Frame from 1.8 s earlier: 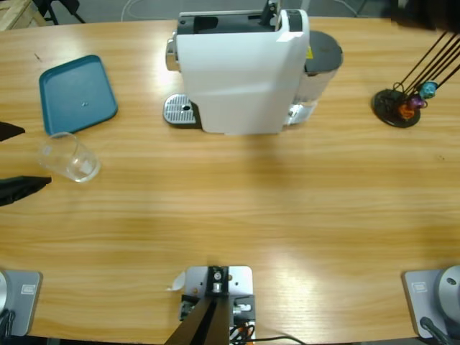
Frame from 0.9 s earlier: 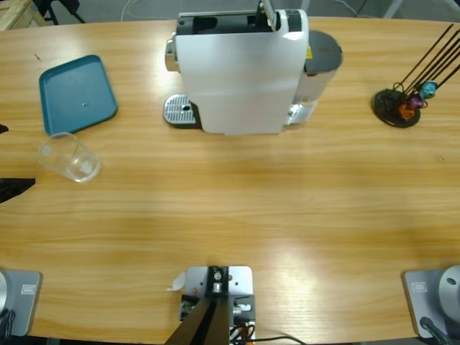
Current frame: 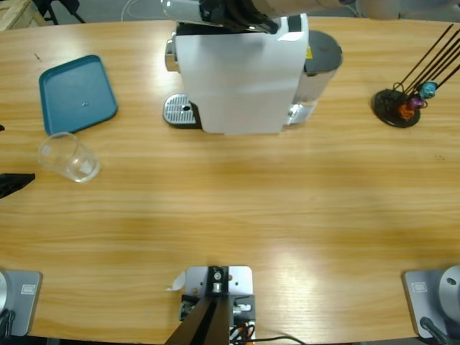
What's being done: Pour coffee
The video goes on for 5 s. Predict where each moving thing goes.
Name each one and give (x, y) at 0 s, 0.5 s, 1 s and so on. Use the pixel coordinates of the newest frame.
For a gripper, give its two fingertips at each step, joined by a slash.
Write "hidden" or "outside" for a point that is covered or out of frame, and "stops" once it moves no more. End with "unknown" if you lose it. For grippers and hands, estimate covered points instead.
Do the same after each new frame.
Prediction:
clear glass cup: (69, 157) (69, 157) (69, 157) (69, 157) (69, 157) (71, 156) (73, 152) (71, 150) (94, 116) (149, 96) (170, 94)
silver coffee machine lever: (219, 11) (223, 23) stops
robot's left gripper: outside/(6, 181) outside/(3, 179) outside/(9, 136) (3, 139)/(41, 150) (18, 151)/(59, 155) (43, 154)/(69, 157) (50, 153)/(72, 155) (42, 142)/(61, 151) (80, 101)/(86, 111) (138, 73)/(141, 83) (161, 66)/(170, 100)
robot's right gripper: outside outside/(195, 7) (176, 1)/outside (290, 129)/(317, 84) (299, 122)/(328, 82) (302, 104)/(335, 71) (306, 102)/(339, 71) (306, 104)/(340, 74) (318, 94)/(352, 66) (319, 87)/(355, 61) (320, 86)/(356, 61)

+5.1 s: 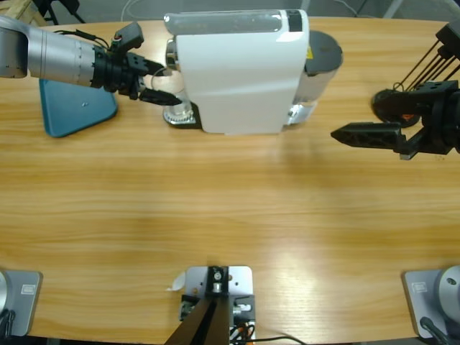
robot's left gripper: (161, 65)/(171, 101) (145, 56)/(157, 94) (51, 66)/(79, 104) (43, 86)/(71, 119) (51, 91)/(78, 124) (54, 92)/(81, 125) (56, 94)/(82, 126) (57, 95)/(84, 127) (59, 96)/(85, 129) (60, 96)/(86, 130) (62, 97)/(88, 132)
robot's right gripper: (320, 86)/(356, 61) (318, 81)/(355, 57) outside outside outside outside outside outside outside outside outside

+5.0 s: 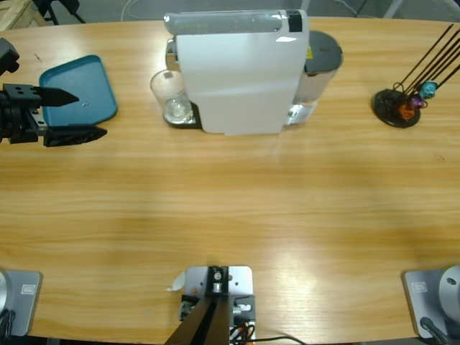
robot's left gripper: (62, 97)/(88, 132) (62, 97)/(88, 132) (63, 98)/(88, 132) (74, 107)/(97, 144) (76, 109)/(99, 147) (78, 110)/(100, 147) (78, 110)/(100, 147) (78, 111)/(101, 148) (78, 110)/(101, 148) (80, 110)/(103, 148) (83, 110)/(105, 148)
robot's right gripper: outside outside outside (313, 40)/(354, 21) (326, 88)/(360, 61) (326, 87)/(360, 60) (326, 86)/(360, 59) (325, 84)/(358, 57) (323, 82)/(357, 55) (321, 75)/(355, 49) (320, 79)/(354, 53)

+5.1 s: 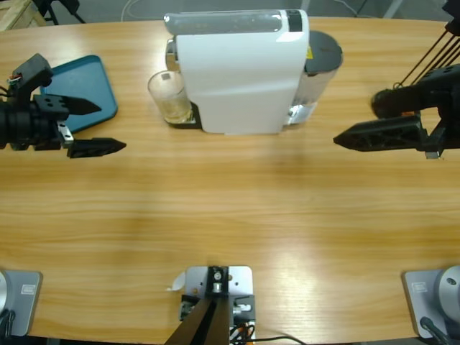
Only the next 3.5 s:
clear glass cup: (170, 96) (170, 96) (170, 97) (167, 98) (148, 99) (115, 93) (83, 87) (63, 83)
robot's left gripper: (86, 107)/(108, 144) (125, 62)/(151, 96) (151, 69)/(173, 102) (167, 89)/(167, 89) (133, 71)/(133, 71) (22, 50)/(22, 50) (48, 77)/(48, 77) (32, 76)/(71, 78)
robot's right gripper: (321, 83)/(354, 56) (323, 92)/(355, 64) (309, 94)/(341, 70) (308, 95)/(340, 71) (309, 94)/(341, 70) (324, 89)/(356, 63) (335, 93)/(365, 66) (337, 93)/(368, 66)

